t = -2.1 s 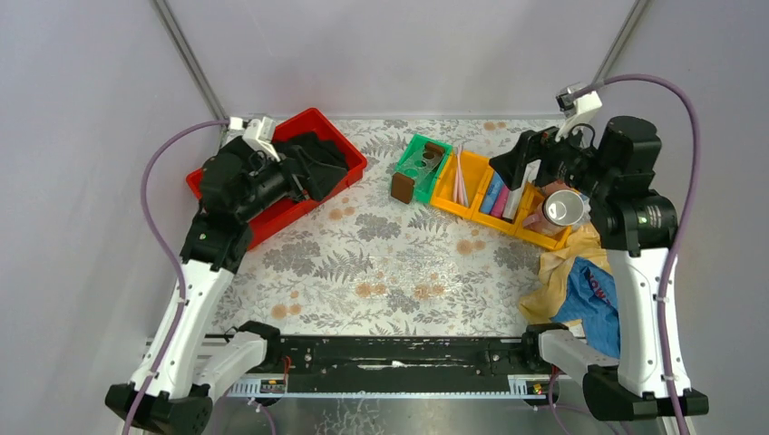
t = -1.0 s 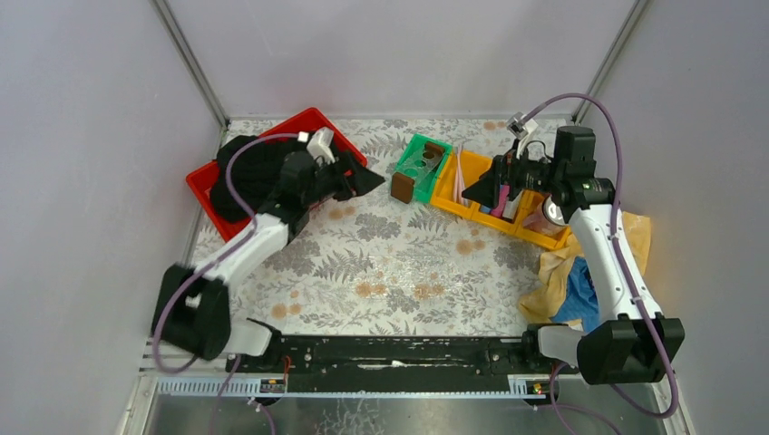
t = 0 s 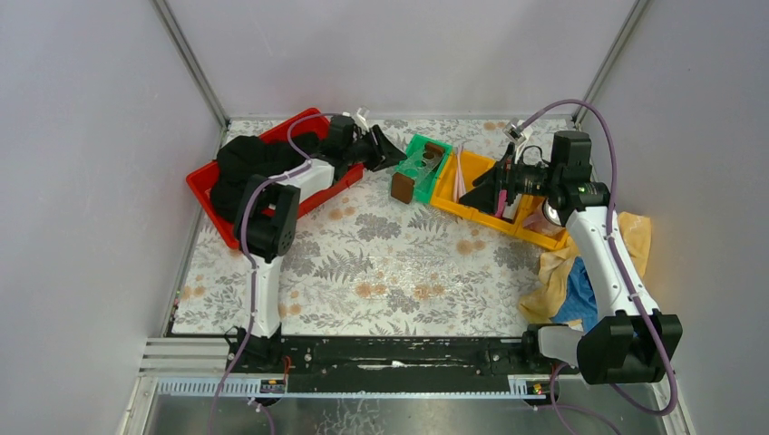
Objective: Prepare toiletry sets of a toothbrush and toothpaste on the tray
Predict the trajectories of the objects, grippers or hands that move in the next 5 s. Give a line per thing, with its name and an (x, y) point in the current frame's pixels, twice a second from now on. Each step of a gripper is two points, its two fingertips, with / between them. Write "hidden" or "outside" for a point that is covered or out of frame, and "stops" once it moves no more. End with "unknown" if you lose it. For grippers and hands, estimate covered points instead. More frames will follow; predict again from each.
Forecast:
clear holder tray with brown wooden ends: (418, 172) (419, 171) (420, 169) (420, 168) (417, 165) (414, 162) (410, 189) (407, 218) (404, 247) stops
robot's left gripper: (393, 157)/(400, 152) (399, 164)/(405, 159) (405, 169)/(409, 165) (409, 163)/(410, 162) (407, 143)/(407, 143) (401, 157)/(401, 157) (389, 200)/(389, 200) (385, 224)/(385, 224) (388, 245)/(388, 245) stops
robot's right gripper: (461, 199)/(473, 182) (461, 200)/(473, 184) (461, 200)/(473, 184) (461, 200)/(473, 184) (460, 201)/(472, 185) (464, 207)/(469, 182) (464, 221)/(462, 189) (444, 242)/(438, 205) (420, 232)/(419, 212) (414, 245)/(411, 231) (411, 242)/(411, 242)

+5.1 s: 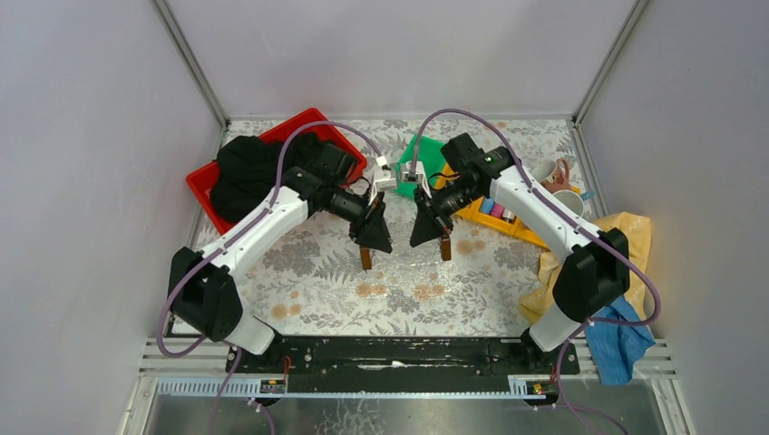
clear holder tray with brown wooden ends: (406, 252) (401, 240) (401, 233) (404, 230) (405, 227) stops
robot's left gripper: (391, 240)/(392, 247) (346, 187)/(363, 209) (334, 221)/(354, 235) (339, 222)/(358, 231) (343, 228)/(360, 233) (344, 228)/(361, 232) (344, 225)/(361, 227) (343, 208)/(363, 203) (318, 206)/(340, 200) (309, 218)/(331, 212) (311, 220)/(333, 214)
robot's right gripper: (411, 243)/(411, 243) (407, 235)/(407, 235) (402, 220)/(402, 220) (409, 223)/(409, 223) (411, 220)/(411, 219) (414, 216)/(416, 216) (419, 205)/(424, 201) (412, 214)/(420, 196) (394, 217)/(403, 196) (393, 227)/(398, 206) (395, 234)/(395, 213)

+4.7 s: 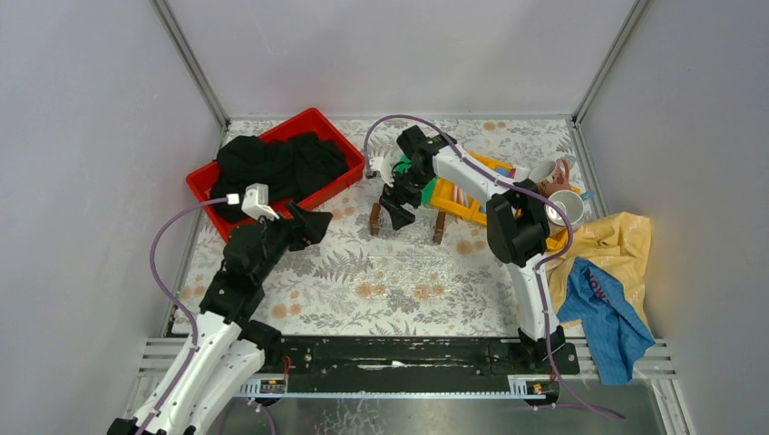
pink toothpaste tube: (503, 196) (503, 196) (503, 196) (503, 196) (503, 196) (503, 196) (503, 196) (503, 196) (503, 196) (507, 187) (511, 178)
robot's left gripper: (309, 218)/(331, 213) (311, 220)/(333, 215) (310, 220)/(332, 215) (326, 210)/(345, 209) (348, 216)/(363, 210) (329, 191)/(354, 194) (320, 203)/(346, 210) (313, 203)/(340, 209) stops
robot's right gripper: (395, 229)/(398, 208) (393, 235)/(394, 214) (392, 231)/(396, 206) (412, 209)/(422, 183) (444, 174)/(467, 162) (455, 168)/(475, 159) (489, 161)/(504, 154) (510, 167)/(525, 166) (508, 175)/(520, 176) (510, 173)/(514, 173) (515, 167)/(515, 167)

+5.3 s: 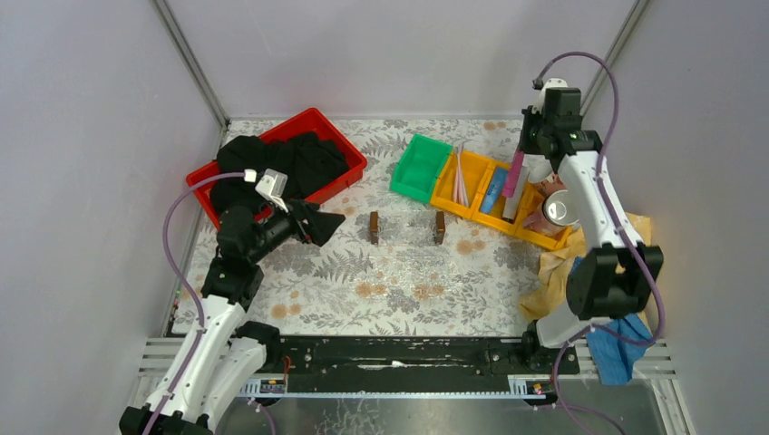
pink toothpaste tube: (513, 172) (485, 184) (453, 212) (436, 232) (433, 241) (409, 248) (388, 220) (384, 205) (386, 206) (389, 209) (389, 214)
robot's left gripper: (322, 204)/(344, 214) (366, 212)/(373, 232) (419, 197)/(426, 211) (439, 209)/(440, 214) (437, 219)/(437, 219) (413, 229)/(413, 229) (391, 203)/(391, 203) (384, 188)/(384, 188) (388, 189)/(388, 189) (388, 191)/(388, 191) (389, 196)/(389, 196)
robot's right gripper: (523, 143)/(523, 143) (472, 157)/(472, 157) (439, 193)/(439, 193) (434, 207)/(434, 207) (434, 213)/(432, 209) (436, 222)/(431, 200) stops

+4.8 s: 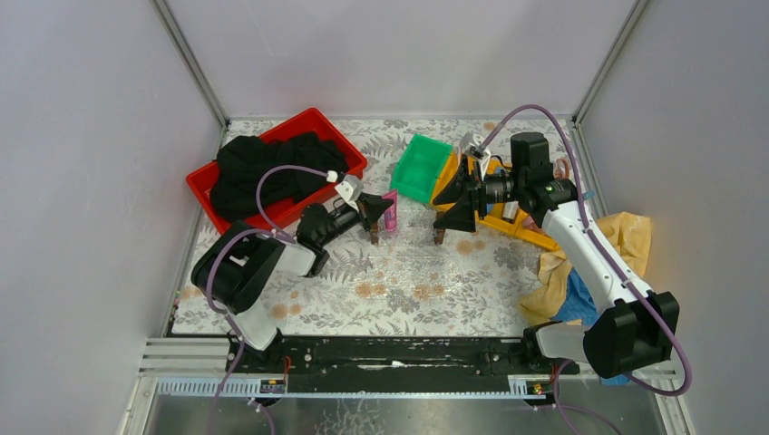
robot's left gripper: (389, 194)/(389, 194) (388, 198)/(389, 200) (372, 184)/(390, 200) (345, 177)/(369, 195) (326, 189)/(354, 201) (313, 218)/(343, 230) stops
robot's right gripper: (433, 224)/(432, 202) (434, 224)/(432, 202) (434, 224)/(433, 203) (439, 208)/(448, 187) (463, 179)/(487, 171) (500, 168)/(524, 163) (511, 169)/(534, 165) (510, 170)/(531, 167) (500, 169)/(522, 167) (505, 168)/(526, 165) (516, 167)/(517, 167)

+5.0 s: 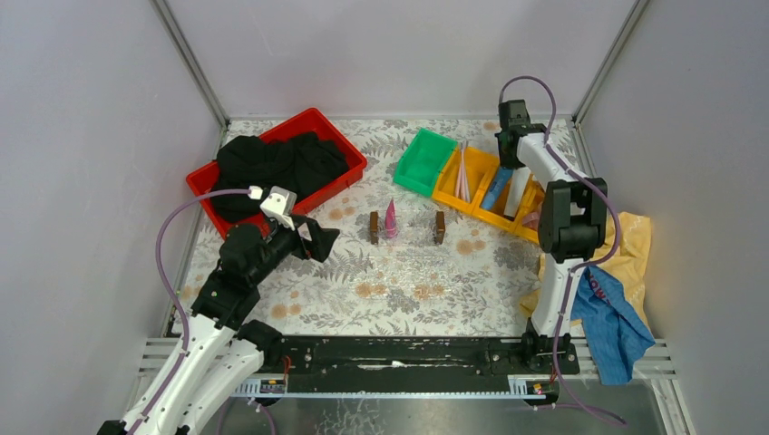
white toothpaste tube: (517, 192) (517, 192) (517, 192) (516, 192) (514, 192) (510, 191) (510, 190) (509, 190) (505, 163) (457, 189) (430, 211)
robot's left gripper: (310, 217)/(340, 230) (310, 217)/(340, 230) (310, 217)/(340, 230) (309, 217)/(340, 229) (309, 217)/(339, 229) (309, 217)/(339, 229) (309, 217)/(339, 229) (309, 217)/(339, 229) (320, 220)/(346, 235) (347, 223)/(356, 241) (348, 223)/(352, 240)
robot's right gripper: (516, 167)/(517, 167) (508, 164)/(527, 161) (507, 167)/(531, 157) (507, 175)/(527, 166) (509, 170)/(524, 163) (509, 171)/(519, 167) (507, 176)/(516, 173) (510, 174)/(511, 173) (511, 142)/(512, 142) (466, 174)/(466, 173) (425, 202)/(425, 200)

